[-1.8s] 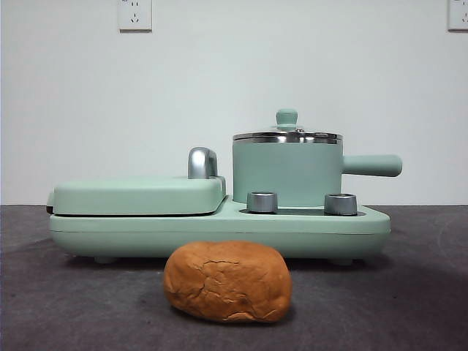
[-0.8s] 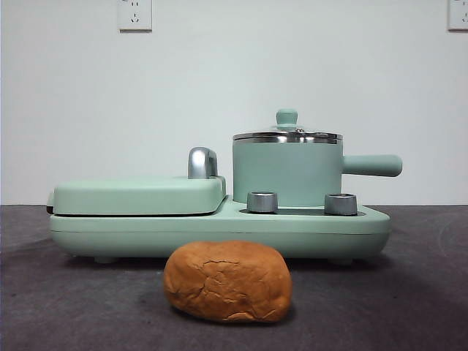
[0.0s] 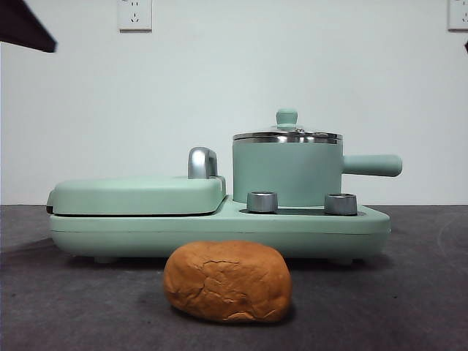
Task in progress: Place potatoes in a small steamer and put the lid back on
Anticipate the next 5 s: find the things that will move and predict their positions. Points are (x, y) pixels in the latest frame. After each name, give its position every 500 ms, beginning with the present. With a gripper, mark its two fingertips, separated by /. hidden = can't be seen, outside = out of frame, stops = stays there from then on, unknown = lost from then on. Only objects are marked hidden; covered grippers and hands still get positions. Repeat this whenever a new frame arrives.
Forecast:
glass lid with green knob: (287, 130) (287, 130) (287, 130) (287, 130) (287, 130) (287, 130) (287, 130) (287, 130) (288, 130) (288, 129) (284, 115)
left gripper: (56, 48)/(53, 51) (91, 46)/(82, 50) (123, 42)/(108, 48) (147, 40)/(131, 47) (201, 57)/(178, 66) (259, 77)/(233, 86) (294, 94)/(268, 102) (302, 112)/(278, 118) (301, 116)/(284, 120) (300, 116)/(288, 120) (296, 98)/(285, 103)
right gripper: (465, 47)/(467, 45) (424, 63)/(439, 60) (391, 75)/(417, 73) stops

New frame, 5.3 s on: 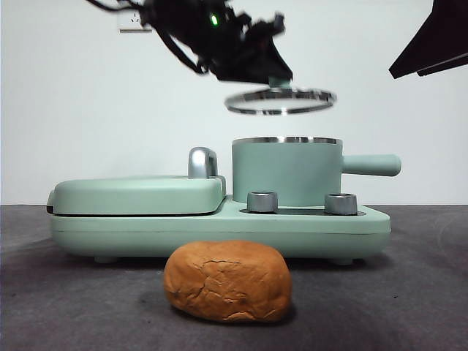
glass lid with green knob: (280, 98) (249, 80) (212, 71) (157, 64) (99, 55) (76, 40) (73, 42) stops
brown potato: (227, 282) (227, 282) (227, 282) (227, 282) (227, 282) (235, 271) (266, 190) (284, 69) (274, 98) (281, 141) (283, 147)
left gripper: (292, 78)/(281, 83) (263, 57)/(251, 62) (228, 47)/(216, 53) (178, 40)/(164, 46) (124, 29)/(110, 35) (101, 15)/(87, 21) (98, 17)/(83, 23) stops
right gripper: (391, 75)/(419, 74) (369, 87)/(394, 87) (331, 108)/(353, 109) (289, 170)/(312, 165) (247, 245)/(275, 230) (239, 295)/(271, 271) (275, 203)/(305, 189) (284, 70)/(320, 72) (271, 99)/(299, 100) (279, 145)/(303, 142) (281, 143)/(306, 141)

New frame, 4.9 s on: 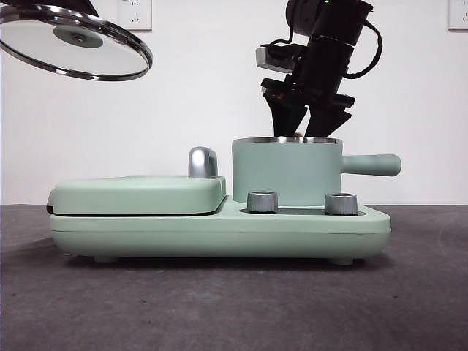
glass lid with green knob: (73, 42) (73, 42) (79, 41) (129, 41) (201, 55) (253, 68) (274, 95) (281, 116) (284, 125) (286, 128) (288, 130)
left gripper: (98, 17)/(83, 23) (98, 17)/(83, 23) (104, 15)/(89, 22) (151, 14)/(137, 20) (217, 30)/(204, 35) (265, 46)/(253, 51) (284, 76)/(273, 81) (292, 99)/(280, 104) (295, 109)/(284, 114) (297, 113)/(286, 118) (300, 115)/(288, 119)
right gripper: (280, 149)/(304, 146) (291, 96)/(319, 102) (356, 66)/(388, 75) (404, 74)/(440, 82) (432, 61)/(467, 66) (435, 59)/(467, 65) (436, 60)/(467, 66) (439, 62)/(467, 68) (441, 63)/(467, 69) (442, 63)/(467, 69) (445, 66)/(467, 72)

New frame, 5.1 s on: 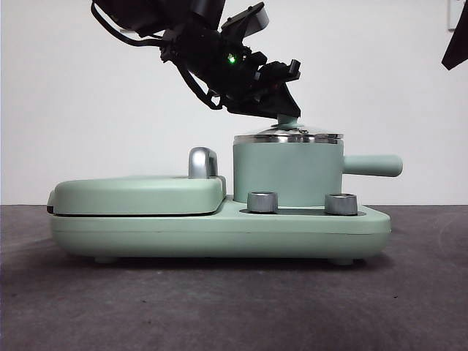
left gripper: (301, 115)/(289, 119) (300, 115)/(288, 119) (299, 114)/(287, 118) (298, 113)/(287, 117) (298, 114)/(287, 118) (297, 117)/(282, 121) (270, 104)/(247, 110) (184, 58)/(161, 75) (107, 64)/(82, 85) (72, 81)/(55, 97) (57, 88)/(53, 93)
right gripper: (445, 67)/(467, 73) (445, 67)/(467, 73) (445, 67)/(467, 73) (446, 68)/(467, 74) (446, 68)/(467, 74) (446, 69)/(467, 75) (445, 68)/(467, 74) (439, 69)/(467, 75) (430, 76)/(465, 82) (430, 85)/(454, 91) (440, 86)/(450, 88)

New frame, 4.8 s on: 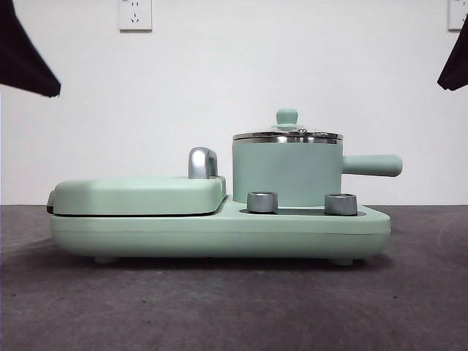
right gripper: (440, 86)/(450, 88) (439, 85)/(450, 87) (439, 85)/(450, 87) (432, 76)/(442, 79) (434, 76)/(443, 79) outside outside outside outside outside outside

